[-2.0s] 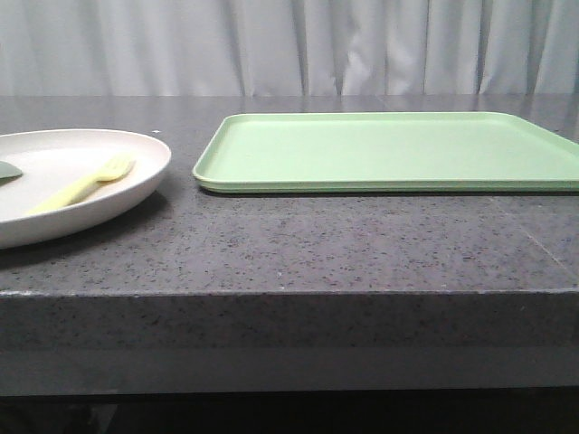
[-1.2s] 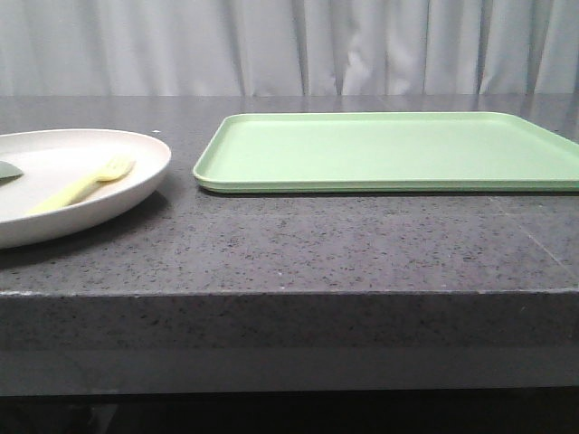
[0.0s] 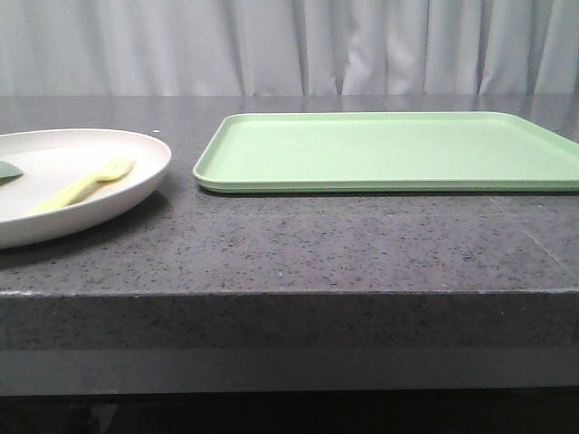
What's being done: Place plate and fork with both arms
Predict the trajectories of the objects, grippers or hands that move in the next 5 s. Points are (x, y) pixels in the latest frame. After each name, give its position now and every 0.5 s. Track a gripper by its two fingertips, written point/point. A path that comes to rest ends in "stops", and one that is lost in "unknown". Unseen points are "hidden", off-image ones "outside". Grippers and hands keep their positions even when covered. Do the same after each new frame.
white round plate: (69, 184) (69, 184) (69, 184) (69, 184) (69, 184) (69, 184) (70, 184) (71, 179) (71, 165) (93, 79) (286, 73)
yellow plastic fork: (81, 184) (81, 184) (81, 184) (81, 184) (81, 184) (81, 184) (82, 184) (80, 183) (72, 178) (129, 85) (333, 80)
grey-green spoon: (7, 171) (7, 171) (7, 171) (7, 171) (7, 171) (7, 171) (8, 170) (9, 161) (7, 139) (24, 70) (230, 70)
robot's left gripper: outside outside outside outside outside outside outside outside outside outside (172, 60)/(174, 58)

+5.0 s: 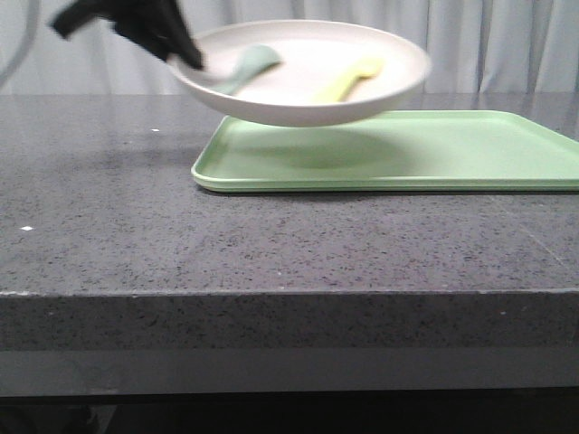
white round plate: (300, 73) (379, 120) (393, 132) (393, 136) stops
yellow plastic fork: (348, 80) (418, 125) (431, 135) stops
grey-green spoon: (246, 71) (325, 120) (341, 130) stops
robot's left gripper: (189, 63)/(191, 61) (288, 118)/(290, 117) (283, 132)/(299, 123) (274, 52)/(293, 41) (240, 21)/(240, 21) outside outside outside stops
robot's right gripper: outside outside outside outside outside outside outside outside (403, 86)/(463, 105) (398, 122)/(455, 135) (409, 133)/(443, 140)

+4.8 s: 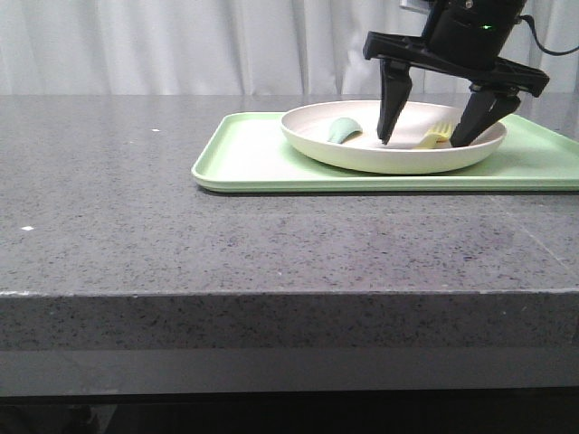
yellow plastic fork: (432, 138) (423, 133) (508, 68) (526, 120) (536, 149) stops
robot's right gripper: (397, 128)/(453, 141) (420, 138)/(429, 140) (506, 69)/(516, 71) (538, 129)/(548, 130) (533, 102)/(566, 105) outside outside outside outside stops

